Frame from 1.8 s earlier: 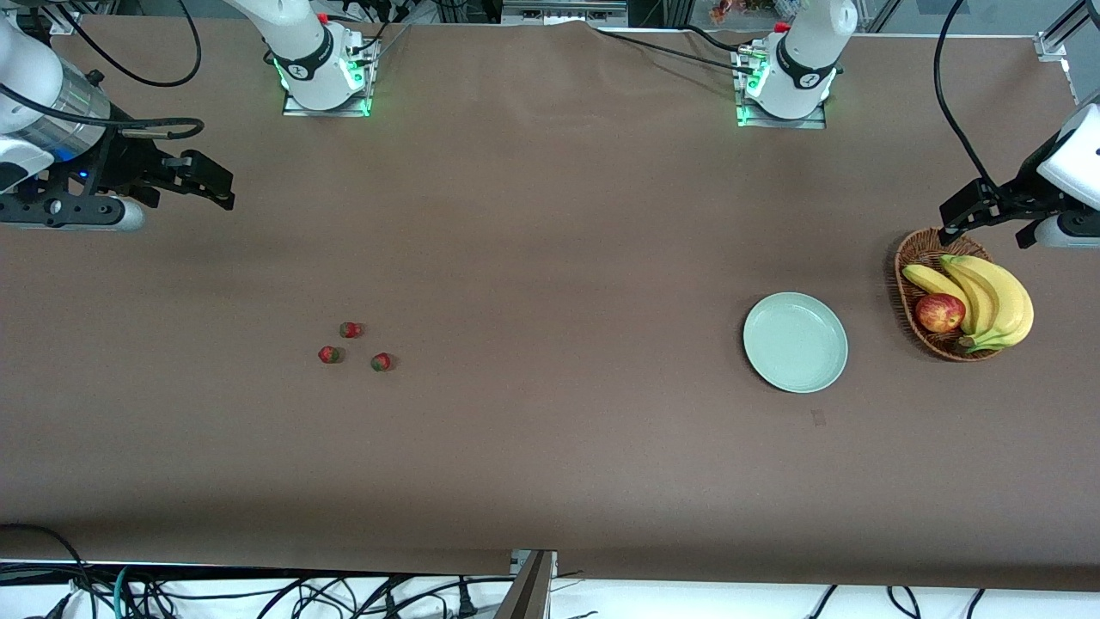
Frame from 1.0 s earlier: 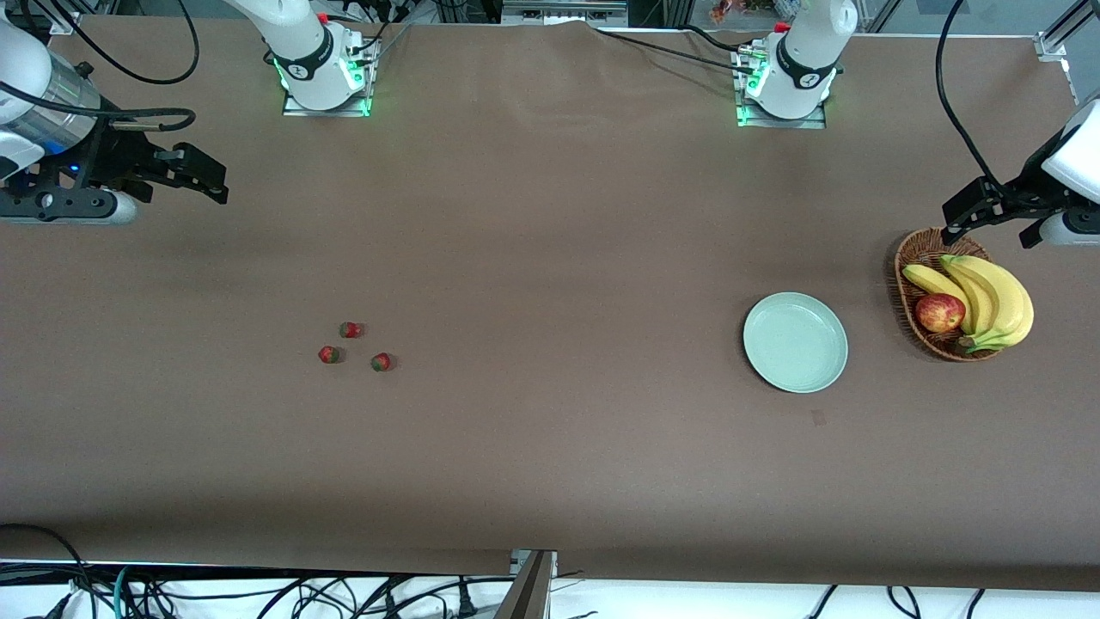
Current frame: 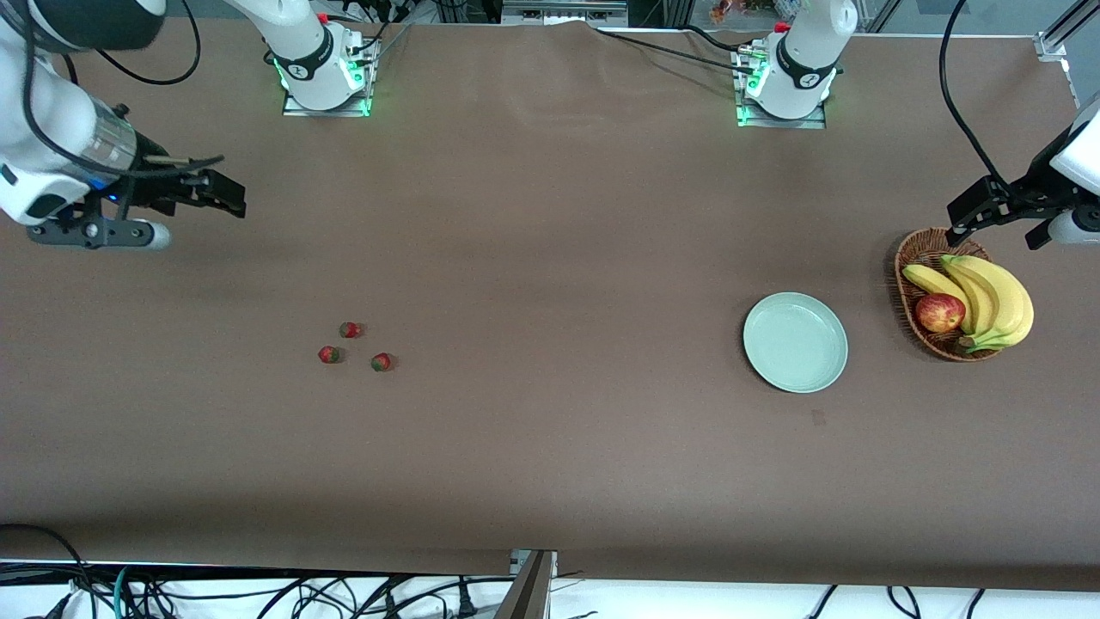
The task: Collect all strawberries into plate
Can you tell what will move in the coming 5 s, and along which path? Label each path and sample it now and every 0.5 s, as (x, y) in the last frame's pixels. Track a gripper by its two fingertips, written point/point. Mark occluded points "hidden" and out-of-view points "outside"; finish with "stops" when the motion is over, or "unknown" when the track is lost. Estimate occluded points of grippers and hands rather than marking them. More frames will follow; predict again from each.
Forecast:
red strawberry: (351, 330) (351, 330) (351, 330) (351, 330) (351, 330) (351, 330) (365, 332) (428, 337) (497, 340) hidden (665, 295)
robot's left gripper: (951, 240)/(1025, 242) (950, 240)/(1024, 243) (950, 240)/(1024, 243) (950, 240)/(1024, 242) (950, 240)/(1023, 242) (943, 239)/(1017, 242) (938, 238)/(1011, 242) (936, 236)/(1010, 239) (936, 233)/(1009, 236) (935, 232)/(1008, 236) (917, 231)/(987, 236)
robot's right gripper: (178, 212)/(242, 214) (245, 271)/(298, 273) (295, 318)/(339, 322) (307, 325)/(348, 330) (324, 326)/(356, 330) (333, 328)/(357, 331) (343, 333)/(358, 335) (406, 334)/(420, 340) (533, 335)/(544, 344) (624, 310)/(642, 326) (563, 342)/(590, 367)

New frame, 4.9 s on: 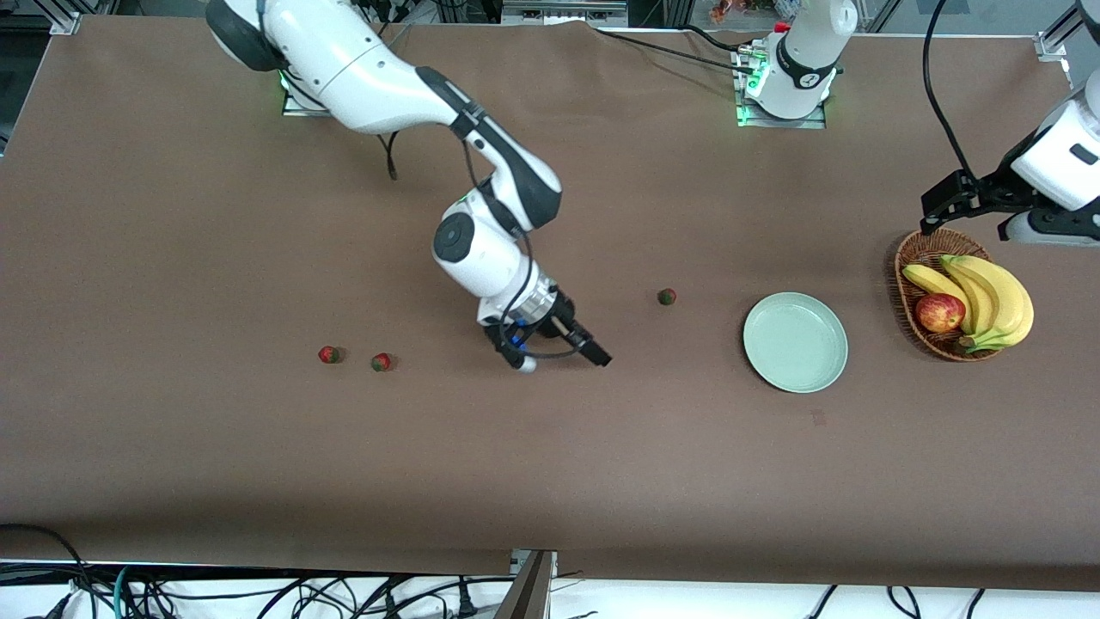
red strawberry: (382, 361) hidden hidden hidden hidden hidden hidden (608, 356) (633, 379) hidden hidden
robot's left gripper: (924, 229)/(996, 233) (807, 243)/(865, 255) (685, 278)/(734, 283) (647, 291)/(689, 297) (654, 297)/(678, 301) (659, 298)/(673, 300) (708, 288)/(724, 293) (767, 309)/(781, 318) (799, 338)/(809, 350) (774, 326)/(806, 364) (688, 362)/(728, 396)
robot's right gripper: (579, 336)/(605, 361) (444, 378)/(481, 396) (363, 371)/(405, 384) (362, 353)/(398, 364) (372, 357)/(392, 362) (379, 361)/(394, 365) (454, 349)/(467, 355) (573, 342)/(584, 351) (628, 313)/(647, 328) (522, 357)/(555, 382) (382, 368)/(427, 382)

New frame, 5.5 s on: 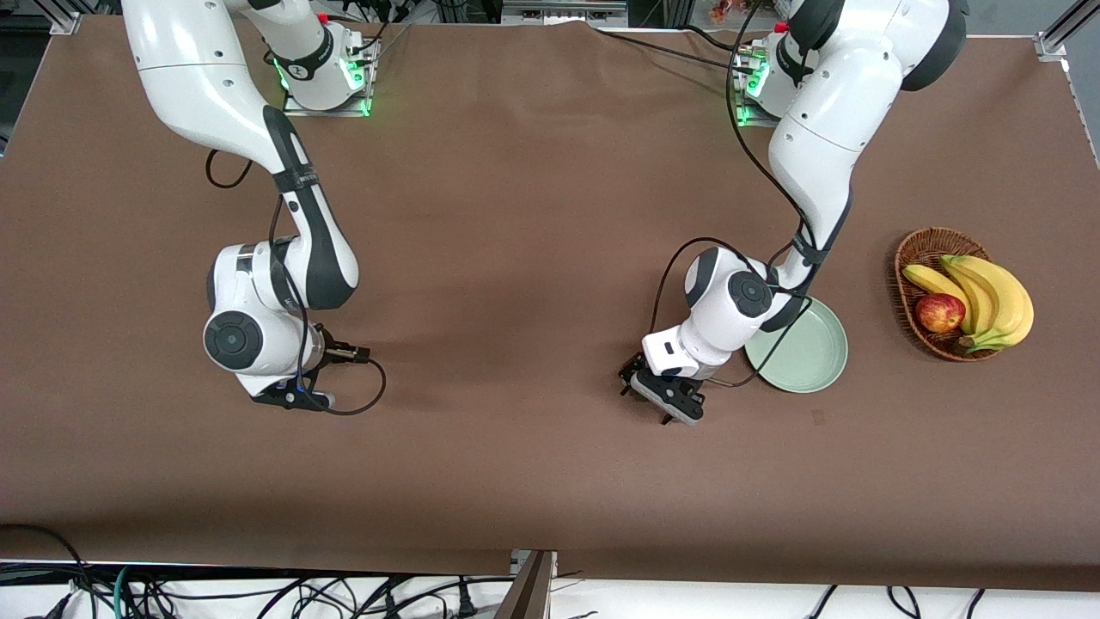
red strawberry: hidden hidden hidden (650, 389) hidden hidden hidden (772, 334) stops
red strawberry: hidden (328, 354) hidden hidden hidden hidden hidden (626, 306) (614, 297) (612, 296) hidden
robot's left gripper: (624, 393)/(662, 419) (634, 402)/(649, 413) (629, 393)/(651, 409) (639, 388)/(652, 397) (660, 371)/(674, 380) (779, 349)/(790, 363) (789, 332)/(814, 364) (789, 318)/(827, 354) (703, 311)/(746, 337) (631, 328)/(674, 347) (603, 299)/(647, 293)
robot's right gripper: (315, 349)/(358, 355) (309, 347)/(345, 351) (315, 352)/(339, 354) (323, 359)/(340, 360) (399, 359)/(415, 364) (505, 350)/(519, 358) (609, 323)/(624, 334) (557, 343)/(587, 370) (432, 344)/(476, 363) (313, 279)/(366, 288) (193, 216)/(253, 222)

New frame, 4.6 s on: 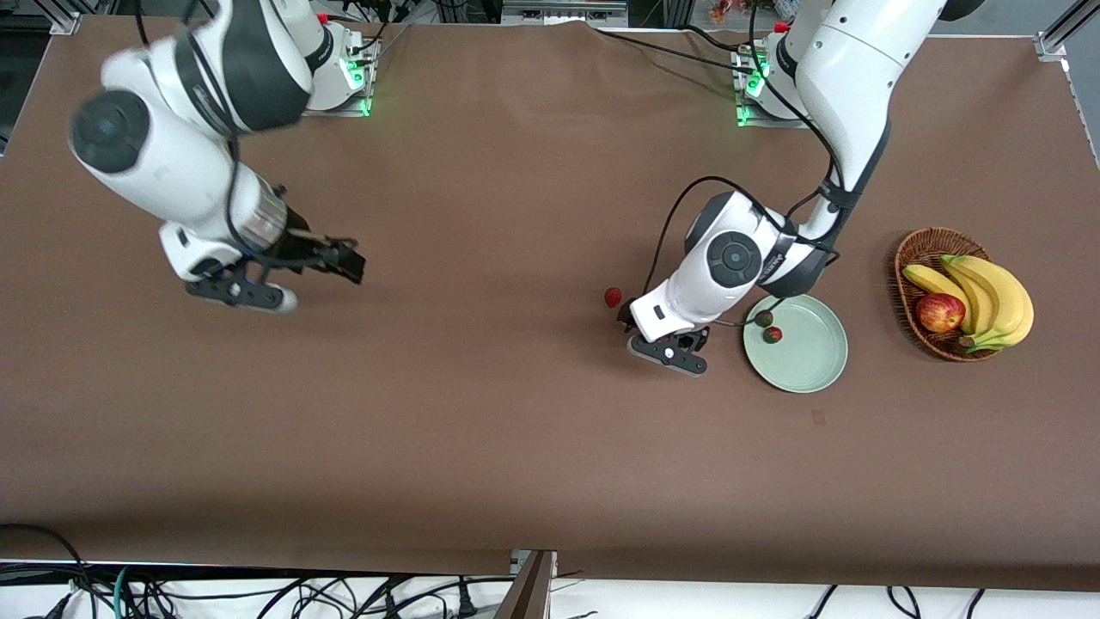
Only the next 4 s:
red strawberry: (612, 296) hidden hidden hidden hidden hidden (822, 366) stops
robot's left gripper: (628, 328)/(672, 344) (602, 296)/(645, 288) (605, 296)/(641, 290) (613, 298)/(628, 296) (691, 282)/(708, 283) (787, 302)/(804, 309) (790, 321)/(816, 344) (797, 307)/(844, 338) (858, 277)/(927, 296)
robot's right gripper: (302, 268)/(356, 278) (175, 209)/(234, 214) (127, 190)/(193, 194) (128, 205)/(194, 209) (98, 210)/(169, 215) (92, 218)/(165, 225) stops

